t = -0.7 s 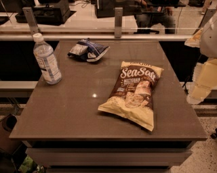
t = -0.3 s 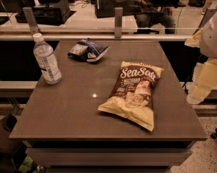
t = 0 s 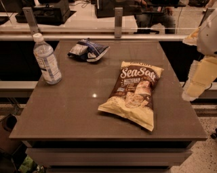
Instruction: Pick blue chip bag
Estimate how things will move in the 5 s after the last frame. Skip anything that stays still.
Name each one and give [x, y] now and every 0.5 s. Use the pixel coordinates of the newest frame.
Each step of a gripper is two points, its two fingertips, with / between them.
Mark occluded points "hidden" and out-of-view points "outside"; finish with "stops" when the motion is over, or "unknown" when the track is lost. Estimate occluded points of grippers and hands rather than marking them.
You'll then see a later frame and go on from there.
blue chip bag: [88, 51] [88, 51] [88, 51] [88, 51] [88, 51] [88, 51] [88, 51] [88, 51] [88, 51] [88, 51] [84, 51]
robot gripper: [187, 98]/[184, 41] [164, 87]/[170, 34] [145, 75]/[158, 27] [129, 65]/[146, 21] [114, 58]/[130, 18] [110, 59]/[126, 20] [100, 64]/[114, 27] [91, 66]/[106, 33] [84, 67]/[99, 36] [76, 67]/[91, 38] [72, 67]/[86, 39]

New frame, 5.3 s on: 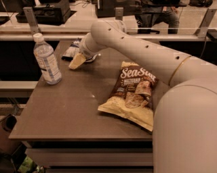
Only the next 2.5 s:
blue chip bag: [81, 51] [78, 53] [78, 53] [79, 50] [80, 43] [83, 31]
robot gripper: [71, 68]/[83, 41] [72, 62]/[79, 46] [73, 58]/[77, 50] [74, 54]/[77, 48] [75, 46]/[79, 40] [77, 35]/[81, 28]

